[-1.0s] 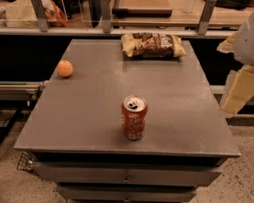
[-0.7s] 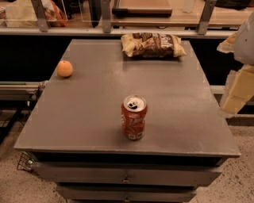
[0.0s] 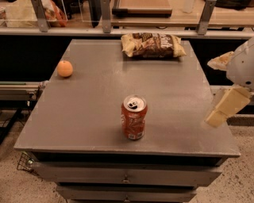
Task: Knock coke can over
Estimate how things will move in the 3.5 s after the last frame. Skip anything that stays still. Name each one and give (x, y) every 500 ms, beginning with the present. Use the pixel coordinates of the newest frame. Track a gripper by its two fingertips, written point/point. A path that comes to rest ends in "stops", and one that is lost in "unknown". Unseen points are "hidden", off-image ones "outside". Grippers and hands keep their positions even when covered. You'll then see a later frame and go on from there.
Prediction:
red coke can: (134, 118) (134, 118) (134, 118) (132, 114) (125, 102) (118, 90) (117, 88) (118, 88)
robot gripper: (205, 125)/(208, 64) (177, 127)/(188, 71) (148, 128)/(166, 77) (131, 120)/(154, 75) (115, 100)/(143, 60) (106, 86)/(138, 53) (124, 86)/(152, 51) (141, 87)/(165, 49)

